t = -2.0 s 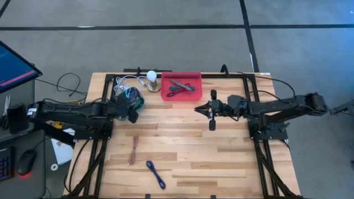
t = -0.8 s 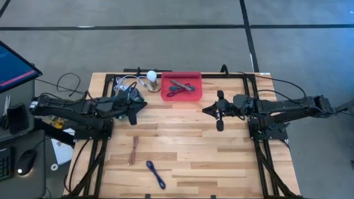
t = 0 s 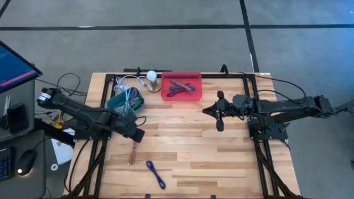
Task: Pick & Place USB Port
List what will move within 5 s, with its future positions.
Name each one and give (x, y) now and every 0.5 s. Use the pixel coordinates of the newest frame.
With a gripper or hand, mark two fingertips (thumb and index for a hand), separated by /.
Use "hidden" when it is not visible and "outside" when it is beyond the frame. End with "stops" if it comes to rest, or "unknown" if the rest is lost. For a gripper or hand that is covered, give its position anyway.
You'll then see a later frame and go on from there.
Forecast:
pink coiled USB cable: (133, 150) (133, 150) (133, 150) (134, 151) (135, 151) (134, 142) (131, 126) hidden hidden hidden hidden
robot's left gripper: (138, 135)/(138, 135) (134, 136)/(135, 137) (133, 135)/(137, 137) (133, 136)/(138, 139) (138, 139)/(141, 141) (139, 140)/(140, 140) (148, 128)/(148, 128) (142, 99)/(142, 99) (136, 93)/(136, 93) (132, 96)/(133, 97) (130, 98)/(133, 100)

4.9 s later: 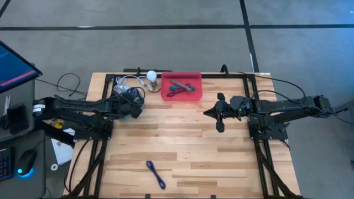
robot's left gripper: (131, 99)/(132, 100) (132, 98)/(136, 101) (155, 114)/(156, 117) (160, 119)/(160, 121) (164, 124)/(164, 126) (165, 128)/(165, 128) (162, 131)/(162, 131) (163, 138)/(163, 139) (160, 147)/(160, 147) (155, 154)/(155, 154) (151, 161)/(151, 162)

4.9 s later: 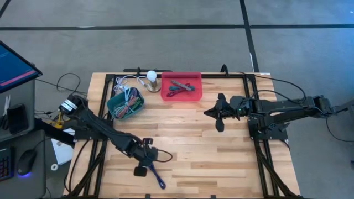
dark blue coiled USB cable: (156, 175) (157, 175) (157, 176) (160, 163) (162, 148) (163, 122) (167, 98) (173, 82) (177, 80) (178, 81) (177, 83)
robot's left gripper: (152, 161)/(152, 161) (154, 162)/(152, 168) (153, 165)/(151, 172) (153, 167)/(152, 169) (155, 161)/(154, 163) (157, 123)/(157, 124) (161, 94)/(162, 95) (169, 84)/(169, 85) (172, 82)/(172, 83) (173, 85)/(174, 85) (174, 86)/(174, 87)

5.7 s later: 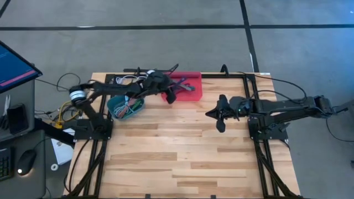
robot's left gripper: (176, 84)/(178, 88) (167, 88)/(167, 91) (148, 103)/(148, 104) (134, 111)/(134, 111) (128, 113)/(128, 114) (129, 113)/(129, 113) (132, 116)/(132, 116) (138, 118)/(138, 118) (138, 118)/(138, 118) (139, 118)/(139, 119) (142, 121)/(142, 121)
robot's right gripper: (205, 114)/(205, 114) (211, 114)/(211, 114) (225, 110)/(225, 110) (233, 108)/(233, 107) (238, 108)/(238, 108) (239, 109)/(239, 109) (229, 115)/(229, 114) (227, 116)/(227, 116) (226, 118)/(226, 117) (222, 120)/(222, 120) (221, 121)/(221, 120)

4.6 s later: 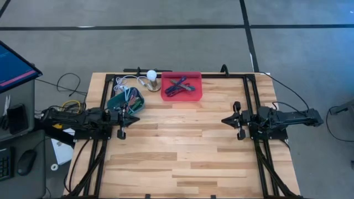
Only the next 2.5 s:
human hand: outside outside outside outside (5, 186)/(11, 174) (13, 170)/(20, 158)

